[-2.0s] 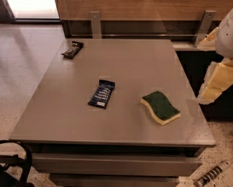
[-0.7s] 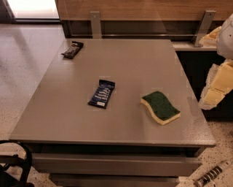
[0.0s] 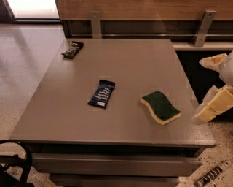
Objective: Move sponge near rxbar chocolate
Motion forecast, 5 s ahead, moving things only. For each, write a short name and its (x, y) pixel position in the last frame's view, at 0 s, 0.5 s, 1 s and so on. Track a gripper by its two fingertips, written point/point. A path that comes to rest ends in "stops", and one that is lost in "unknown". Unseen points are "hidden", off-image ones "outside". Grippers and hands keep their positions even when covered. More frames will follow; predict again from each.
green and yellow sponge: (160, 108) (160, 108) (160, 108) (160, 108) (160, 108) (160, 108) (158, 108) (155, 108) (155, 106) (158, 88) (159, 69)
robot gripper: (194, 121)/(200, 62) (179, 128)/(195, 75) (169, 129)/(191, 79) (163, 128)/(186, 82) (155, 131)/(180, 89) (150, 130)/(173, 94) (147, 120)/(165, 98) (147, 120)/(162, 100) (147, 117)/(162, 98) (151, 100)/(165, 80) (154, 81)/(167, 61)

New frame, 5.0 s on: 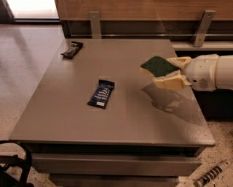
green and yellow sponge: (159, 69) (142, 52) (127, 38) (114, 36) (104, 35) (99, 37) (97, 37) (97, 37) (97, 37) (97, 38) (98, 47)
robot gripper: (154, 81)/(167, 61) (136, 63)/(149, 44) (121, 48)/(134, 32) (108, 45)/(122, 30) (98, 45)/(112, 30) (94, 46)/(107, 32) (92, 46)/(105, 32) (93, 45)/(105, 33) (93, 45)/(104, 33) (92, 45)/(104, 33) (89, 48)/(103, 35)

